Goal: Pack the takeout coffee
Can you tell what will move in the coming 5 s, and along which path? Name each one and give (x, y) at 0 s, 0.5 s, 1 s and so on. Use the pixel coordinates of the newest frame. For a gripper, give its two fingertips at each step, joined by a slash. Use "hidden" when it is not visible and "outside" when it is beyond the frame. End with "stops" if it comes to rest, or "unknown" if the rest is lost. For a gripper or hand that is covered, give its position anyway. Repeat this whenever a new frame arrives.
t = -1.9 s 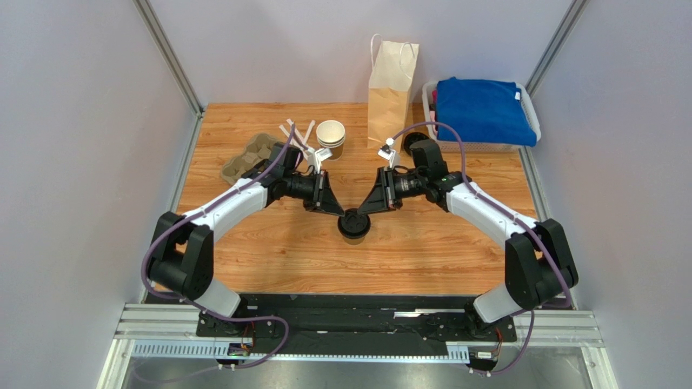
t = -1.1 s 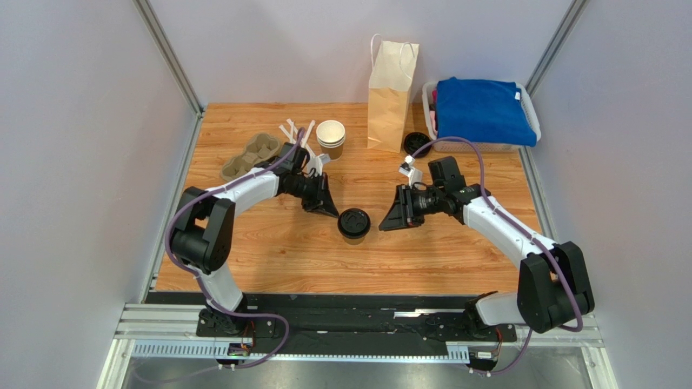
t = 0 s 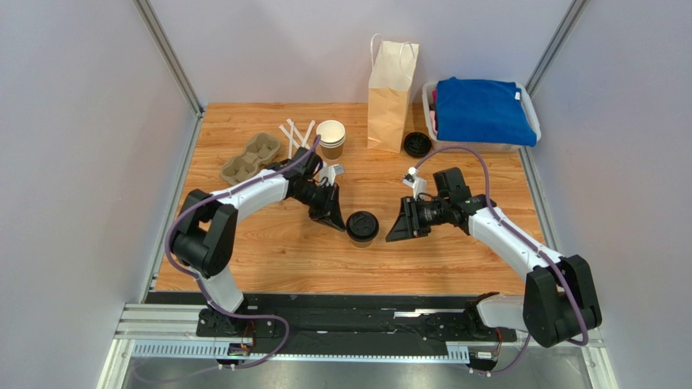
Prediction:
coffee cup with black lid: (362, 229) (373, 229) (373, 229) (365, 222) (356, 214) (356, 216) (360, 220) stops
robot's left gripper: (344, 229)/(344, 229) (364, 211)/(364, 210) (350, 194)/(354, 192) (328, 204)/(333, 202) (325, 211)/(330, 209) (340, 197)/(344, 195) (372, 205)/(376, 204) (358, 188)/(362, 186) (350, 216)/(351, 215) (357, 220)/(357, 220) (356, 222)/(356, 222)
robot's right gripper: (386, 239)/(390, 239) (389, 244)/(393, 243) (380, 249)/(385, 246) (368, 244)/(373, 240) (343, 234)/(348, 230) (347, 219)/(353, 213) (373, 218)/(379, 214) (375, 220)/(380, 216) (364, 219)/(368, 219) (359, 220)/(361, 220) (359, 219)/(360, 219)

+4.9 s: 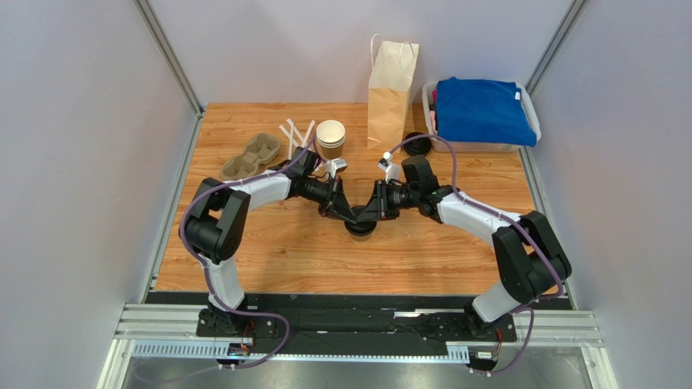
robot's left gripper: (356, 221)/(356, 221) (358, 222)/(358, 222) (358, 221)/(358, 221) (364, 213)/(365, 213) (341, 206)/(344, 205) (338, 220)/(342, 218) (336, 212)/(348, 215) (343, 219)/(355, 221) (348, 220)/(357, 221) stops
robot's right gripper: (358, 219)/(359, 219) (361, 217)/(361, 218) (360, 217)/(361, 218) (361, 213)/(364, 214) (379, 203)/(383, 203) (381, 211)/(385, 212) (378, 210)/(386, 210) (374, 211)/(382, 211) (372, 213)/(378, 212) stops

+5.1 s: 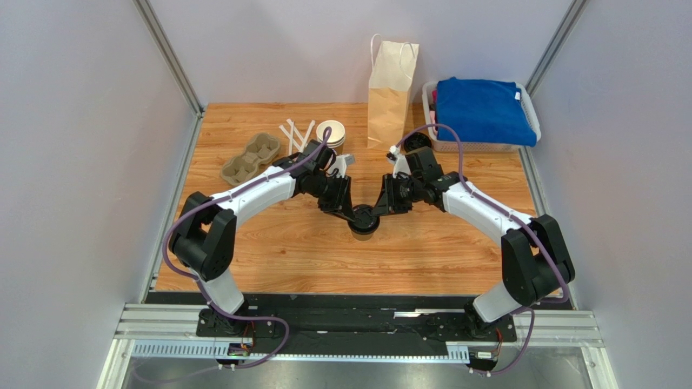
coffee cup with black lid: (363, 223) (364, 223) (364, 223) (363, 225) (363, 227) (363, 227) (358, 225) (333, 211) (324, 203) stops
robot's left gripper: (352, 220)/(355, 220) (352, 219)/(356, 219) (352, 218)/(356, 218) (352, 217)/(359, 218) (349, 209)/(362, 210) (295, 168)/(313, 165) (253, 167)/(272, 161) (249, 171)/(267, 164) (247, 169)/(266, 162) stops
robot's right gripper: (372, 215)/(374, 215) (369, 213)/(375, 214) (370, 215)/(376, 215) (369, 215)/(376, 215) (366, 209)/(382, 207) (376, 249)/(391, 235) (363, 250)/(377, 234) (332, 228)/(345, 212) (327, 214)/(343, 195) (387, 107)/(414, 95) (403, 81)/(427, 82)

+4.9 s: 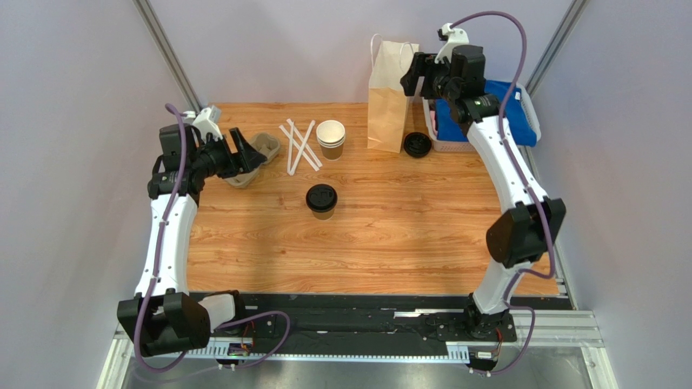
brown paper bag: (390, 95) (390, 95) (389, 102) (387, 119) (395, 177) (384, 204) stops
robot's left gripper: (246, 162)/(265, 158) (244, 164)/(263, 159) (241, 163)/(261, 157) (242, 156)/(261, 150) (252, 152)/(269, 148) (296, 143)/(311, 149) (343, 171)/(355, 179) (358, 171)/(358, 171) (335, 181)/(335, 181) (339, 191)/(339, 191) (350, 205)/(350, 205)
robot's right gripper: (404, 80)/(429, 80) (403, 80)/(418, 81) (409, 83)/(409, 83) (414, 95)/(414, 95) (419, 164)/(419, 164) (418, 170)/(433, 173) (385, 170)/(399, 171) (395, 170)/(395, 170) (424, 177)/(424, 177) (425, 199)/(425, 199) (420, 207)/(420, 207)

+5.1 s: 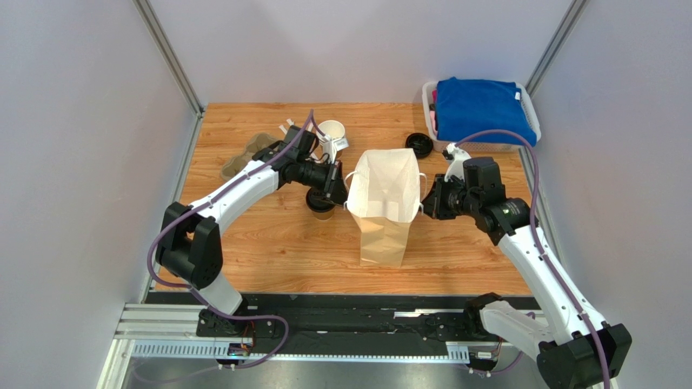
cardboard cup carrier: (250, 160) (250, 160) (250, 160) hidden (250, 160) (250, 160) (250, 160) (250, 161) (247, 163) (238, 160) (237, 172)
robot's left gripper: (353, 207)/(353, 207) (353, 210)/(353, 210) (344, 188)/(351, 191) (329, 155)/(343, 162) (247, 125)/(268, 131) (253, 154)/(259, 158) (260, 155)/(266, 160) (263, 159)/(267, 162) (264, 160)/(264, 160) (251, 146)/(251, 146) (252, 170)/(252, 170)
robot's right gripper: (419, 208)/(419, 208) (419, 206)/(420, 206) (424, 189)/(438, 188) (422, 177)/(447, 174) (428, 172)/(458, 164) (431, 176)/(463, 167) (431, 176)/(463, 168) (432, 174)/(464, 167) (431, 174)/(462, 168) stops

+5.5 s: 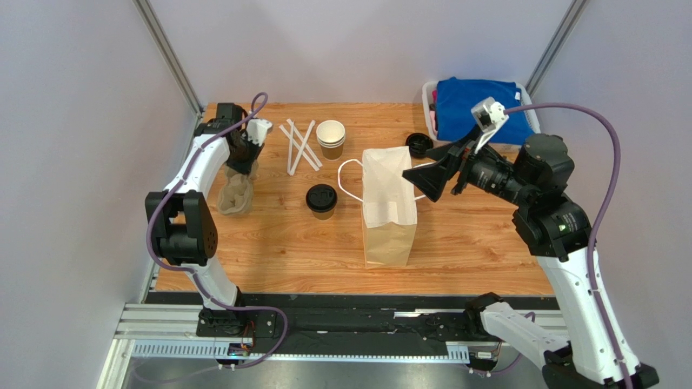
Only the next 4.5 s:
cardboard cup carrier: (238, 187) (230, 203) (225, 211) (222, 216) (224, 215) (228, 218) stops
robot's left gripper: (248, 173)/(248, 173) (238, 188)/(238, 188) (233, 193)/(233, 193) (228, 199)/(228, 199) (230, 199)/(230, 199) (233, 204)/(233, 204) stops
robot's right gripper: (403, 172)/(425, 153) (277, 229)/(291, 193) (251, 252)/(268, 234) (246, 256)/(260, 248) (241, 239)/(253, 233) stops

